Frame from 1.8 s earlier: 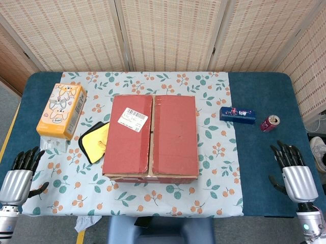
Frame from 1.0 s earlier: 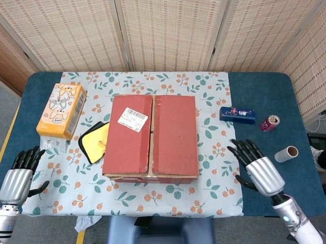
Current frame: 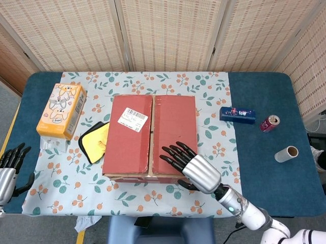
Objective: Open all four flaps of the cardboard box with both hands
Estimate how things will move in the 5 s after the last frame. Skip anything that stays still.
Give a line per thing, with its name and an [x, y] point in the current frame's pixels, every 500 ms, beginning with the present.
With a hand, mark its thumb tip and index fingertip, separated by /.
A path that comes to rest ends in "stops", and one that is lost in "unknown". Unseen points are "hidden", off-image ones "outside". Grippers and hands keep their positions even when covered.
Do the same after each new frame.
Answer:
red cardboard box: [151, 138] [151, 138] [151, 138] [151, 138] [151, 137] [160, 138] stops
left robot hand: [33, 173]/[30, 147] [24, 173]/[19, 147] [19, 173]/[14, 146] [19, 174]/[14, 147] [24, 174]/[21, 148] [31, 176]/[29, 150] [49, 186]/[48, 157] [80, 194]/[87, 166] [113, 198]/[128, 174] [131, 193]/[148, 170] [137, 179]/[152, 156]
right robot hand: [178, 180]/[160, 156] [164, 178]/[145, 154] [155, 174]/[136, 150] [155, 171]/[136, 145] [173, 167]/[158, 141] [223, 171]/[221, 145] [255, 178]/[262, 151] [257, 180]/[267, 153] [259, 180]/[269, 152] [262, 182]/[273, 154] [264, 182]/[275, 153]

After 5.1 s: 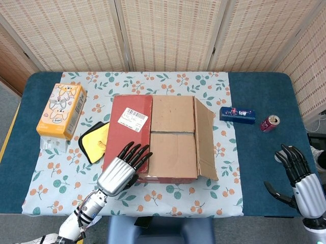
red cardboard box: [159, 139] [159, 139] [159, 138] [159, 138] [149, 136] [149, 138] [152, 139] stops
left robot hand: [138, 176]/[152, 153] [132, 173]/[149, 142] [129, 169]/[144, 137] [118, 156]/[128, 129] [91, 150]/[96, 122] [71, 163]/[75, 135] [59, 178]/[61, 150] [50, 180]/[49, 153] [44, 178]/[40, 151] [42, 178]/[39, 150] [42, 176]/[37, 148]
right robot hand: [265, 182]/[276, 152] [268, 182]/[280, 151] [268, 181]/[279, 151] [267, 181]/[278, 150] [266, 183]/[275, 153] [249, 178]/[252, 148] [222, 161]/[214, 132] [198, 145]/[184, 117] [188, 138]/[174, 111] [181, 134]/[169, 108] [164, 130]/[165, 97]

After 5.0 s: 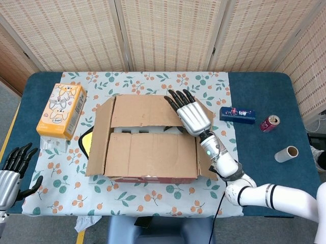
red cardboard box: [152, 139] [152, 139] [152, 129] [152, 136] [152, 138] [152, 138] [152, 138] [152, 138] [152, 138] [152, 138] [151, 149]
left robot hand: [42, 176]/[37, 148] [41, 175]/[36, 147] [36, 171]/[30, 143] [37, 170]/[31, 142] [37, 170]/[31, 143] [36, 170]/[30, 143] [36, 170]/[30, 143] [37, 170]/[30, 143] [38, 170]/[33, 143] [43, 170]/[40, 143] [46, 171]/[44, 145]
right robot hand: [164, 130]/[165, 97] [173, 104]/[164, 71] [183, 78]/[178, 45] [180, 100]/[174, 67] [180, 130]/[174, 98] [180, 145]/[173, 114] [180, 144]/[174, 113] [181, 143]/[175, 113] [184, 148]/[174, 114] [192, 170]/[177, 129] [205, 192]/[191, 148]

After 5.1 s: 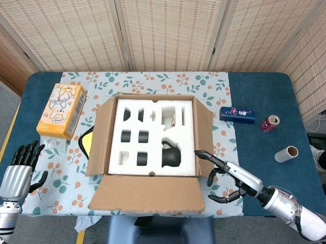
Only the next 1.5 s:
left robot hand: [47, 171]/[44, 145] [48, 172]/[45, 146] [51, 175]/[50, 149] [51, 175]/[50, 149]
right robot hand: [208, 196]/[194, 151] [214, 190]/[202, 147] [245, 172]/[237, 141] [268, 167]/[270, 137]

